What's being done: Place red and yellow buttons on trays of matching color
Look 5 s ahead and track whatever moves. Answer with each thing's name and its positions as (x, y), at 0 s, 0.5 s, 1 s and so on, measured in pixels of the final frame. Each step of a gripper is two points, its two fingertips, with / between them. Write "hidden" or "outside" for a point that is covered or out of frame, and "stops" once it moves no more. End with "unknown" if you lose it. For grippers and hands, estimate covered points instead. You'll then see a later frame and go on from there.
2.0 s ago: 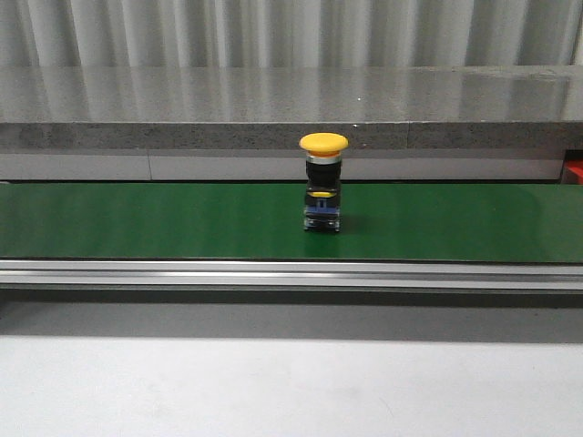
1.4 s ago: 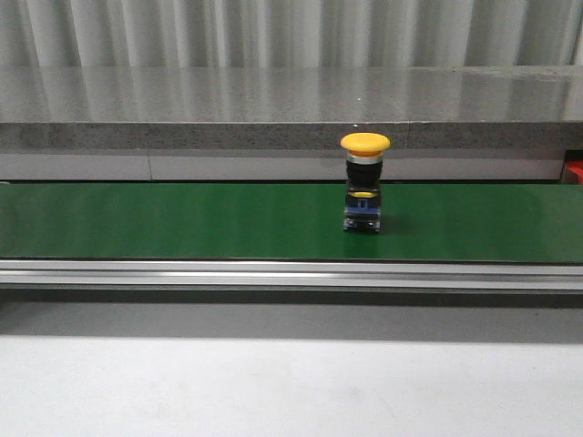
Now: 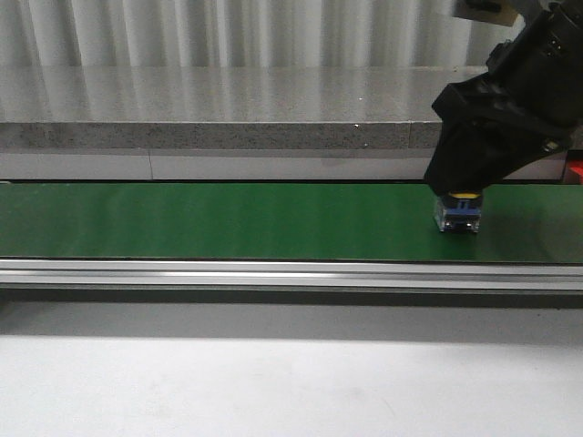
yellow mushroom button: (462, 183) (496, 156) hidden hidden hidden hidden hidden hidden hidden hidden hidden
robot's right gripper: (445, 174)/(482, 172) (486, 144)/(518, 147) outside outside outside outside outside outside outside outside outside

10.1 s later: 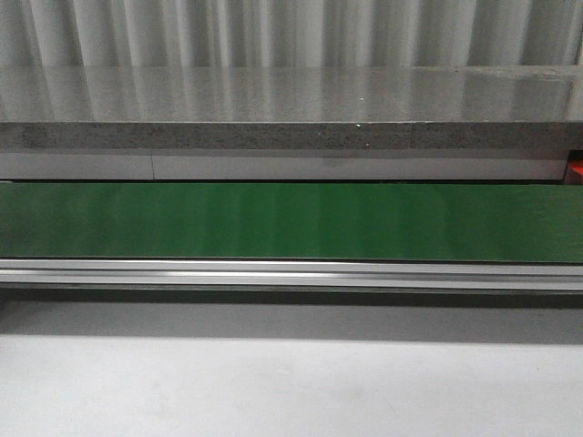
red mushroom button: hidden hidden hidden hidden (2, 197) (17, 188) (45, 187) (76, 187) (107, 187) (141, 187) (176, 187)

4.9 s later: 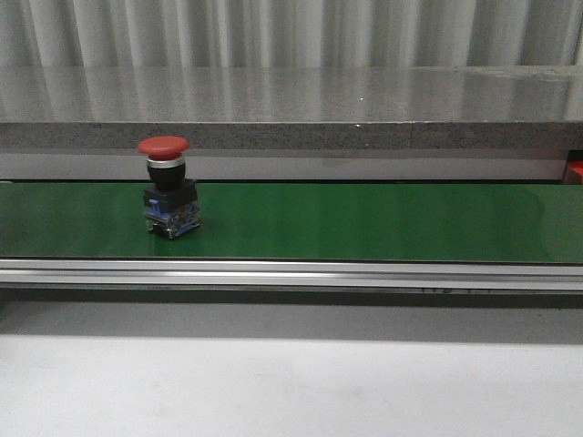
red mushroom button: (169, 187) (202, 187) (235, 187) (267, 188) (298, 188) (331, 188) (361, 189) (390, 190) (460, 123) hidden hidden
yellow mushroom button: hidden (1, 198) (7, 191) (20, 182) (45, 182) (76, 182) (107, 182) (138, 182) (171, 182) (204, 182) (238, 182)
robot's right gripper: outside outside outside outside outside outside (443, 145)/(509, 141) (380, 163)/(439, 157) (410, 161)/(448, 158) outside outside

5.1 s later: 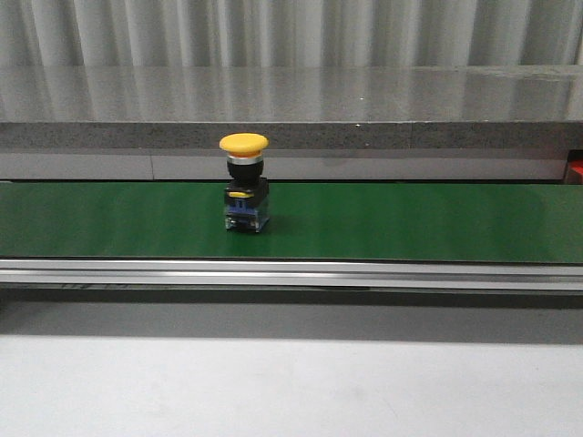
yellow mushroom button: (245, 182) (279, 182) (313, 183) (346, 183) (379, 183) (415, 183) (453, 183) (490, 183) (507, 170) hidden hidden
robot's right gripper: outside outside outside outside outside outside (524, 133)/outside (464, 164)/(525, 160) (470, 169)/(504, 170) outside outside

